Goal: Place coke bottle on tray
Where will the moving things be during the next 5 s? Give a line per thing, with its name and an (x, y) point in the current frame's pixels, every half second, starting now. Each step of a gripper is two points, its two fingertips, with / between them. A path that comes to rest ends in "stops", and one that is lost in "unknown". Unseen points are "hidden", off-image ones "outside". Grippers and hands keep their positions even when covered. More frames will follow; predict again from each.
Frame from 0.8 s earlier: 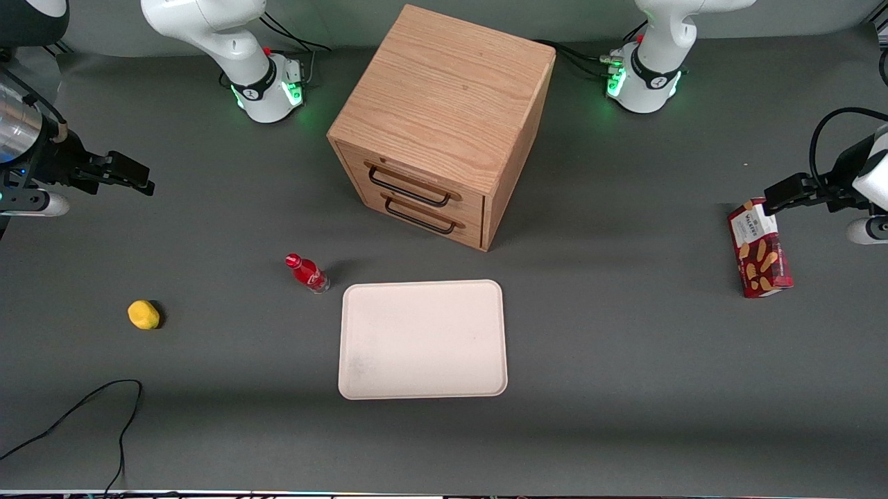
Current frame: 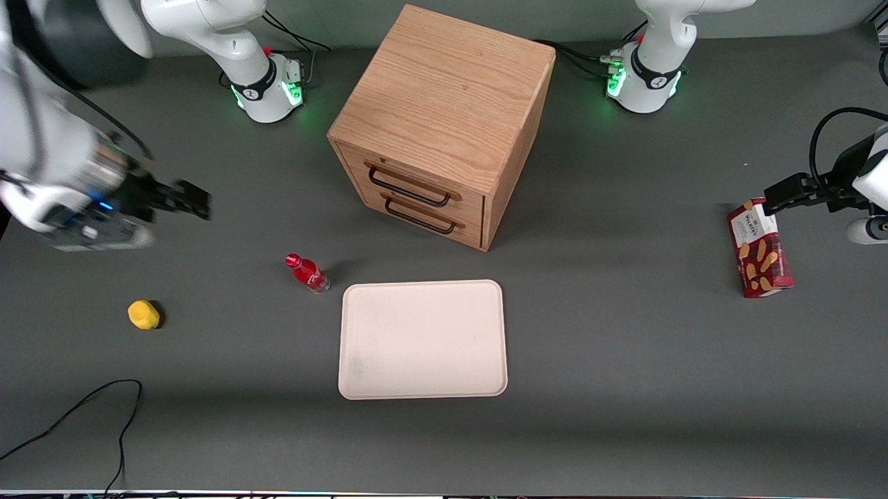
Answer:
red coke bottle: (307, 272) (307, 272) (307, 272) (307, 272) (306, 273) (296, 289) (282, 305) (311, 340) (334, 365) (348, 368) (357, 370)
left gripper: (208, 216)/(208, 197) (271, 244)/(271, 230) (321, 267)/(323, 256) (318, 265)/(319, 255) (314, 264)/(316, 254) (300, 275)/(301, 263) (282, 290)/(284, 275) (311, 327)/(311, 313) (334, 355)/(335, 341) (349, 359)/(350, 346) (360, 363)/(361, 350)

